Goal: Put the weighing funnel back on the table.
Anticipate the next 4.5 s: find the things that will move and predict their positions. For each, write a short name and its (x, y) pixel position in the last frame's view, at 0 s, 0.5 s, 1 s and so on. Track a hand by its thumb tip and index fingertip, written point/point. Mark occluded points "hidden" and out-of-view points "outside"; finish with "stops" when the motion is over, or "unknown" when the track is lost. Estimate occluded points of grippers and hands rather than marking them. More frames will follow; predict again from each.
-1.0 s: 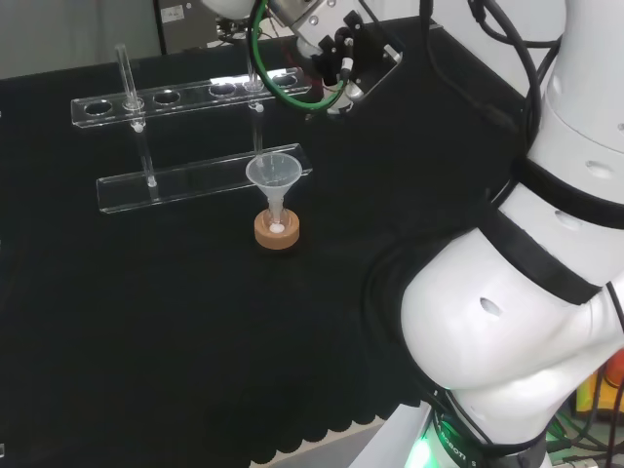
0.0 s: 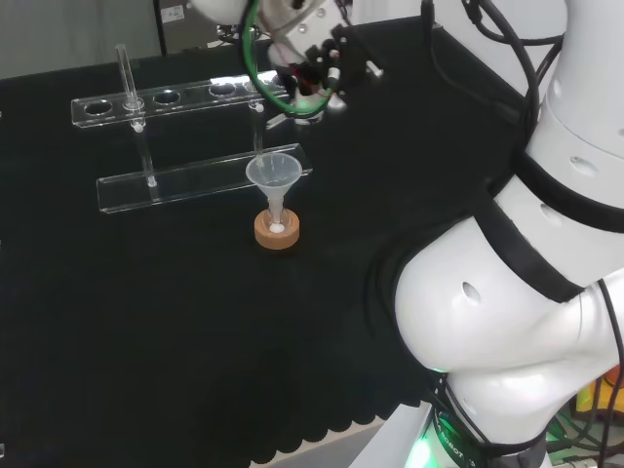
clear glass weighing funnel: (291, 114) (324, 122) (358, 129) (361, 143) (356, 158) (352, 173) (349, 178) (347, 182) (348, 185) (350, 188)
five-fingered robot hand: (303, 120)/(295, 99) (335, 130)/(331, 109) (367, 139)/(366, 119) (369, 153)/(370, 132) (363, 168)/(366, 147) (358, 182)/(362, 161) (355, 189)/(359, 167) (353, 193)/(357, 171) (353, 197)/(357, 175) (356, 201)/(358, 178)

